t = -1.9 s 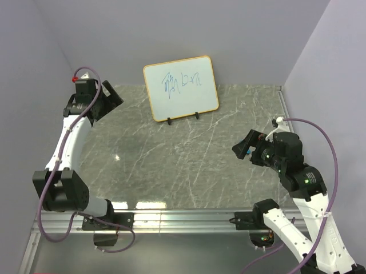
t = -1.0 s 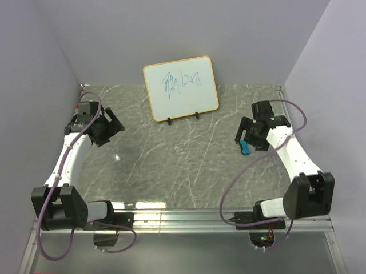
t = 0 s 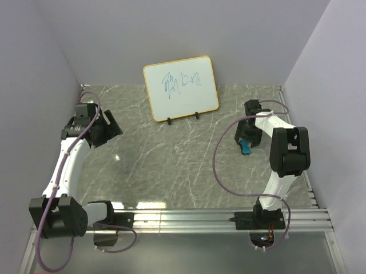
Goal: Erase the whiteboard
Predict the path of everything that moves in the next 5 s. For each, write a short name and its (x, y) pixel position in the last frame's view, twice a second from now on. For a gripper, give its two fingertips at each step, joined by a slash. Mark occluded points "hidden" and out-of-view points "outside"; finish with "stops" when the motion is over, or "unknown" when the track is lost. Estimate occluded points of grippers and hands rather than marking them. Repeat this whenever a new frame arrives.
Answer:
yellow-framed whiteboard: (181, 88) (181, 88) (181, 88) (181, 88) (181, 88) (181, 88) (182, 90) (179, 94) (185, 102) (198, 120) (211, 130)
blue bone-shaped eraser: (245, 148) (243, 147) (242, 147) (229, 143) (229, 147) (229, 149) (230, 151) (229, 150) (228, 152) (229, 156) (231, 159)
robot's left gripper: (107, 141)/(122, 132) (106, 141)/(121, 133) (107, 143)/(116, 138) (121, 113)/(131, 108) (138, 98)/(144, 93) (152, 94)/(156, 90) (160, 97)/(160, 97) (160, 102)/(160, 102) (162, 120)/(162, 120) (184, 140)/(184, 140) (186, 139)/(186, 139)
robot's right gripper: (238, 143)/(251, 146) (239, 146)/(246, 147) (242, 147)/(242, 147) (227, 143)/(229, 143) (228, 147)/(231, 148) (228, 149)/(230, 150) (229, 150)/(231, 151) (228, 151)/(231, 151) (225, 150)/(228, 151) (228, 157)/(231, 158) (230, 159)/(232, 159)

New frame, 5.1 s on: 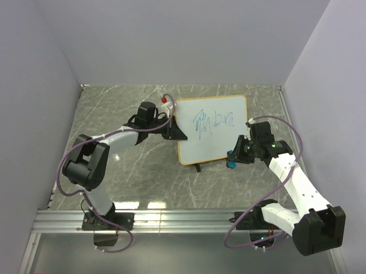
yellow-framed whiteboard: (212, 130) (207, 132) (209, 133) (210, 133) (208, 134) (208, 134) (208, 132) (200, 125) stops
blue bone-shaped eraser: (231, 159) (231, 159) (215, 144) (193, 132) (186, 126) (193, 132) (194, 138) (188, 133) (178, 124) (185, 130) (192, 139)
robot's left gripper: (186, 138)/(186, 138) (182, 144)/(182, 145) (184, 146)/(185, 146) (188, 148)/(188, 148) (186, 151)/(186, 151) (185, 151)/(186, 150) (184, 150)/(185, 150) (178, 147)/(181, 146) stops
robot's right gripper: (230, 159)/(232, 159) (230, 159)/(232, 159) (216, 139)/(218, 140) (187, 131)/(190, 131) (186, 123)/(188, 124) (193, 133)/(195, 134) (193, 138)/(196, 138) (185, 132)/(188, 132) (174, 122)/(177, 123) (187, 132)/(190, 133) (191, 137)/(193, 138)

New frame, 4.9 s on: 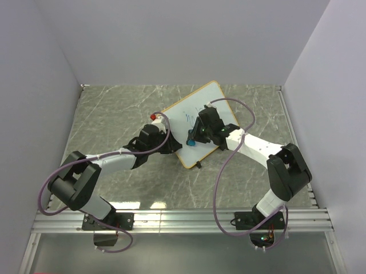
blue bone-shaped eraser: (192, 138) (196, 145) (194, 136) (193, 124) (207, 132) (199, 114) (197, 109) (208, 120) (209, 112) (210, 109) (222, 120)
robot's right gripper: (190, 137)/(193, 138) (195, 144)/(198, 145) (184, 115)/(186, 116) (185, 114)/(188, 115) (208, 134)/(210, 136) (197, 111)/(199, 113) (195, 106)/(197, 108) (211, 123)/(213, 125) (208, 111)/(211, 113) (208, 105)/(210, 107) (225, 123)/(226, 125)

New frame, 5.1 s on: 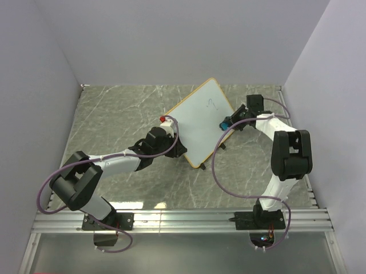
blue bone-shaped eraser: (226, 123) (222, 95) (217, 105) (218, 112) (212, 108) (207, 106) (207, 94) (210, 108) (222, 127) (233, 132) (236, 136)
robot's left gripper: (182, 150)/(186, 150) (182, 150)/(186, 150) (182, 150)/(186, 151) (182, 150)/(186, 151) (182, 150)/(186, 151) (183, 152)/(187, 153) (183, 152)/(187, 153) (184, 153)/(188, 154) (183, 153)/(187, 155) (181, 154)/(186, 156) (177, 159)/(184, 161)
robot's right gripper: (225, 122)/(226, 124) (221, 94)/(222, 96) (215, 102)/(216, 105) (217, 114)/(219, 116) (204, 86)/(205, 89) (208, 111)/(209, 114) (206, 97)/(208, 99) (208, 103)/(209, 105) (222, 129)/(224, 131) (231, 132)/(232, 134) (232, 133)/(234, 135)

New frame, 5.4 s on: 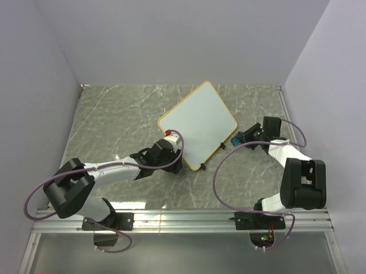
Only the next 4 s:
blue bone-shaped eraser: (237, 139) (240, 144) (242, 149) stops
robot's left gripper: (172, 162)/(182, 166) (167, 162)/(181, 167) (158, 160)/(174, 164) (158, 150)/(176, 154) (168, 140)/(187, 140) (153, 123)/(173, 118) (151, 139)/(172, 134) (136, 152)/(156, 146) (144, 146)/(163, 144)
robot's right gripper: (237, 137)/(238, 139) (240, 142)/(241, 145) (236, 139)/(246, 150) (237, 133)/(247, 145) (232, 131)/(243, 141) (243, 146)/(258, 150) (239, 160)/(254, 165) (236, 162)/(250, 167) (234, 157)/(248, 163)

